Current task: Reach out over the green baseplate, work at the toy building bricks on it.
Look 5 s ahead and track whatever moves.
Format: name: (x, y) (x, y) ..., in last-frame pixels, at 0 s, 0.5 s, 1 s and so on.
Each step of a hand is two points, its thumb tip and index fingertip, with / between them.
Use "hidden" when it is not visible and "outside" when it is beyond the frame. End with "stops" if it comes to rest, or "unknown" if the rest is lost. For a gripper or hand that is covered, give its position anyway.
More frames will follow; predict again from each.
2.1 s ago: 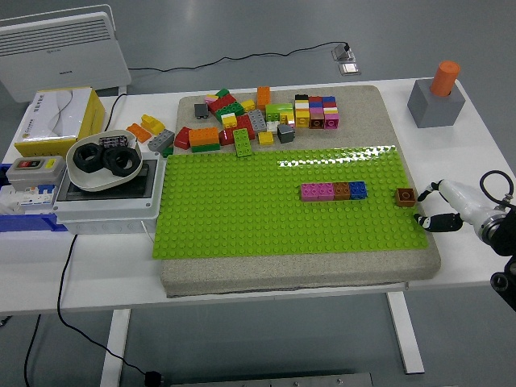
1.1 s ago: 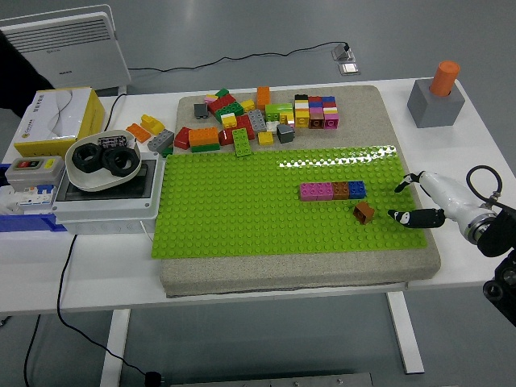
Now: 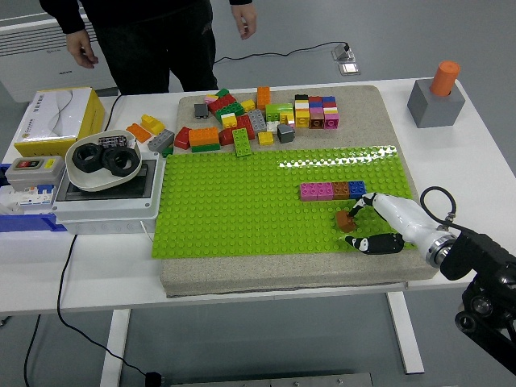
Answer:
brown toy brick: (346, 221) (339, 227) (339, 227) (339, 227) (339, 228) (337, 228) (335, 217) (312, 182) (314, 183) (311, 185) (311, 188)
white and black robot hand: (346, 238)/(350, 215) (346, 232)/(349, 208) (343, 238)/(343, 213) (339, 241)/(340, 216) (339, 241)/(340, 219) (338, 239)/(339, 219) (335, 227)/(337, 207) (311, 192)/(314, 172) (313, 192)/(317, 174) (310, 195)/(314, 176) (311, 197)/(314, 178)
human hand on the left: (96, 61)/(92, 67) (106, 40)/(105, 47) (105, 50)/(103, 56) (86, 6)/(80, 9) (134, 36)/(129, 45) (37, 59)/(33, 68) outside outside outside outside outside
human hand on the right: (242, 34)/(245, 39) (227, 23)/(229, 27) (222, 27)/(224, 32) (227, 41)/(233, 45) outside outside outside outside outside outside outside

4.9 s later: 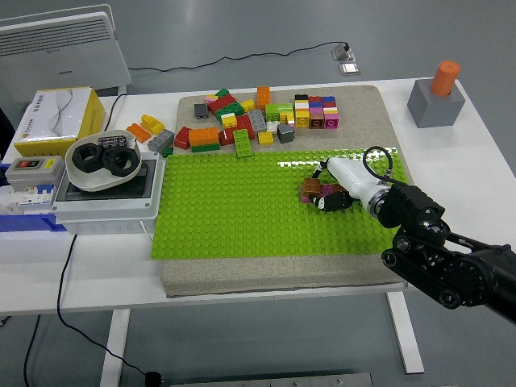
white and black robot hand: (310, 197)/(314, 178) (311, 198)/(314, 179) (309, 197)/(311, 179) (309, 198)/(313, 180) (310, 199)/(314, 180) (310, 200)/(313, 180) (311, 202)/(312, 179) (311, 196)/(309, 172) (315, 198)/(315, 152) (304, 214)/(308, 171) (302, 222)/(310, 182)

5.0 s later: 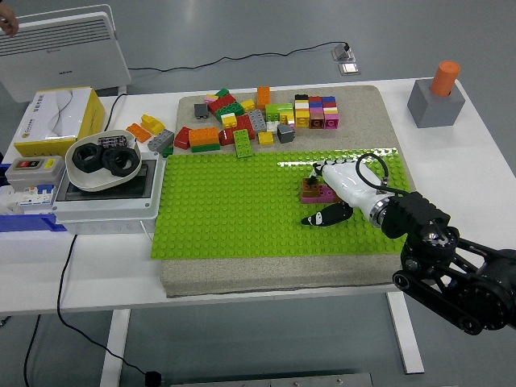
blue toy brick: (328, 102) (328, 102) (328, 102) (335, 101) hidden (288, 16) (348, 100) (402, 207) stops
red toy brick: (329, 108) (329, 108) (329, 108) (335, 107) hidden (277, 11) (302, 35) (337, 83) (345, 102) stops
pink, yellow and white brick stack: (331, 119) (331, 119) (331, 119) (335, 119) hidden (263, 9) (288, 31) (323, 82) (330, 102) stops
white and black robot hand: (302, 222)/(310, 182) (302, 224)/(310, 185) (302, 224)/(310, 186) (302, 189)/(313, 154) (347, 156)/(365, 125) (439, 122)/(458, 111) (488, 103)/(508, 94) (493, 101)/(512, 98) outside (435, 105)/(459, 90) (408, 142)/(421, 124)
human hand on the left: outside (37, 90)/(31, 102) (111, 50)/(111, 62) (175, 40)/(175, 47) (274, 2)/(274, 9) (264, 8)/(271, 34) (298, 31)/(300, 46) (308, 60)/(318, 64) (272, 52)/(296, 41) outside outside
human hand on the right: (4, 27)/(11, 35) (129, 24)/(135, 33) (288, 79)/(307, 88) (327, 99)/(347, 103) (282, 2)/(285, 9) (288, 6)/(277, 26) (345, 91)/(347, 112) (365, 139)/(372, 155) (317, 54)/(327, 56) outside outside

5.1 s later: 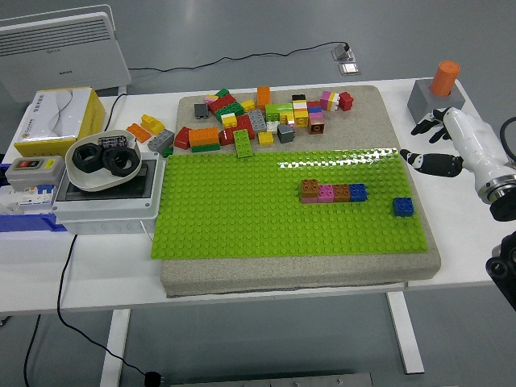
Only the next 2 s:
white and black robot hand: (401, 152)/(412, 133) (421, 198)/(422, 169) (419, 214)/(418, 186) (407, 214)/(403, 187) (404, 215)/(401, 190)

